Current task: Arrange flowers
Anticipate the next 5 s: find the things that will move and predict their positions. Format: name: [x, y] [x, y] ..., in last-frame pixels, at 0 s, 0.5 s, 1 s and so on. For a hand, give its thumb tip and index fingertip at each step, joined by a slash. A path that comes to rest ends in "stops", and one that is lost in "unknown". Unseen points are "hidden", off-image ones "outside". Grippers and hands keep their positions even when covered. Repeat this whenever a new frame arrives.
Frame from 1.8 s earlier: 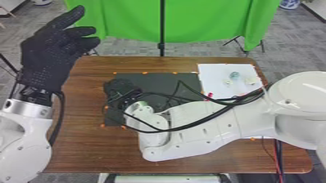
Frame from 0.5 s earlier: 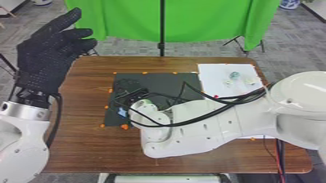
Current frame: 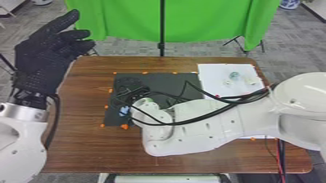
pink flower: hidden [243, 96] hidden hidden hidden [233, 96] hidden hidden hidden hidden hidden
left black-gloved robot hand: [94, 44]/[77, 12] [80, 58]/[63, 32] [79, 65]/[62, 39] [78, 71]/[61, 46] [78, 73]/[62, 49] [79, 72]/[63, 48] [80, 72]/[63, 49] [80, 73]/[64, 49] [89, 63]/[74, 38] [100, 51]/[86, 23] [104, 43]/[90, 12]
right black-gloved robot hand: [130, 107]/[117, 105] [138, 95]/[122, 89] [183, 100]/[169, 95] [228, 106]/[216, 100] [245, 106]/[235, 101] [243, 102]/[235, 98] [239, 102]/[232, 99] [235, 102]/[229, 99] [197, 92]/[191, 89] [151, 79]/[145, 77] [142, 89]/[136, 87]

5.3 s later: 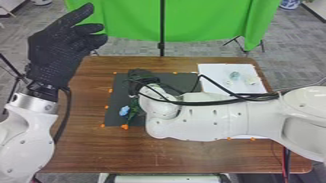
pink flower: [133, 94] [131, 98] [132, 98] [134, 101] hidden [141, 102] [140, 101] [141, 101] [141, 101] hidden [137, 97]
left black-gloved robot hand: [106, 38]/[92, 6] [108, 41]/[94, 9] [107, 43]/[93, 12] [107, 43]/[93, 12] [99, 48]/[85, 18] [87, 64]/[70, 38] [86, 64]/[70, 39] [87, 65]/[71, 39] [86, 65]/[71, 39] [87, 63]/[71, 37] [87, 62]/[71, 35]
right black-gloved robot hand: [136, 95]/[130, 94] [135, 99]/[129, 97] [137, 99]/[126, 96] [140, 99]/[127, 96] [140, 97]/[126, 91] [145, 99]/[130, 88] [159, 108]/[149, 103] [158, 108]/[150, 104] [154, 106]/[146, 102] [149, 105]/[141, 102] [146, 105]/[138, 101]

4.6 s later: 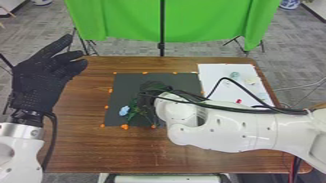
large pale blue flower: [262, 96] [262, 96] [262, 96] [262, 96] [262, 96] hidden hidden hidden hidden [251, 101] [250, 101]
left black-gloved robot hand: [87, 63]/[71, 37] [87, 61]/[72, 35] [90, 60]/[75, 34] [90, 63]/[76, 37] [89, 68]/[75, 44] [73, 76]/[53, 52] [71, 82]/[50, 58] [75, 82]/[55, 59] [77, 82]/[58, 59] [79, 82]/[60, 59] [79, 82]/[60, 59]
right black-gloved robot hand: [148, 105]/[140, 102] [146, 104]/[138, 101] [147, 103]/[138, 99] [149, 98]/[139, 93] [153, 91]/[139, 83] [201, 74]/[187, 62] [238, 83]/[226, 72] [260, 97]/[250, 87] [263, 103]/[253, 95] [262, 107]/[253, 101] [258, 108]/[250, 102]

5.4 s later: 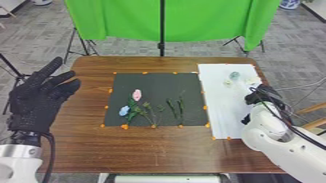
large pale blue flower: hidden [244, 101] [241, 100] [240, 101] [239, 103] hidden hidden hidden [148, 89] hidden hidden
left black-gloved robot hand: [79, 82]/[61, 59] [81, 82]/[63, 59] [81, 82]/[64, 59] [81, 82]/[63, 59] [80, 81]/[63, 58] [79, 81]/[62, 58] [79, 79]/[60, 55] [77, 70]/[58, 44] [77, 62]/[57, 34] [81, 59]/[61, 30] [83, 58]/[64, 29]
right black-gloved robot hand: [256, 108]/[246, 101] [252, 107]/[243, 103] [250, 107]/[242, 102] [247, 106]/[238, 101] [244, 106]/[234, 100] [243, 106]/[235, 101] [234, 105]/[228, 102] [189, 98]/[183, 94] [151, 93]/[145, 90] [144, 101]/[137, 97] [143, 105]/[136, 102]

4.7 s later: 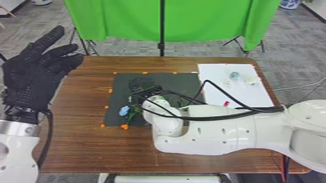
left black-gloved robot hand: [83, 57]/[63, 28] [84, 58]/[65, 29] [85, 59]/[67, 31] [85, 59]/[66, 32] [82, 63]/[63, 36] [77, 71]/[59, 45] [78, 73]/[59, 48] stops
right black-gloved robot hand: [142, 104]/[134, 101] [145, 105]/[138, 103] [146, 106]/[138, 103] [147, 105]/[137, 101] [150, 97]/[137, 92] [175, 80]/[162, 73] [220, 80]/[209, 75] [231, 88]/[221, 85] [236, 91]/[228, 90] [233, 89]/[224, 87] [230, 90]/[224, 88]

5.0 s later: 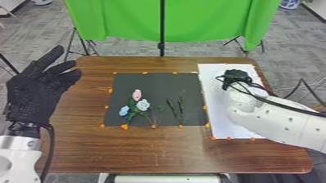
left black-gloved robot hand: [80, 73]/[62, 48] [75, 77]/[56, 52] [80, 70]/[61, 44] [86, 64]/[68, 37] [85, 65]/[67, 38] [84, 66]/[66, 39] [84, 67]/[65, 41] [61, 82]/[39, 59] [63, 89]/[42, 68] [64, 86]/[42, 63] [64, 83]/[42, 60]
right black-gloved robot hand: [230, 90]/[224, 88] [218, 87]/[212, 84] [184, 92]/[179, 89] [161, 102]/[155, 99] [159, 106]/[153, 103] [160, 105]/[152, 102] [162, 104]/[151, 101] [182, 88]/[170, 81] [240, 85]/[229, 77] [251, 87]/[241, 81] [259, 88]/[251, 86]

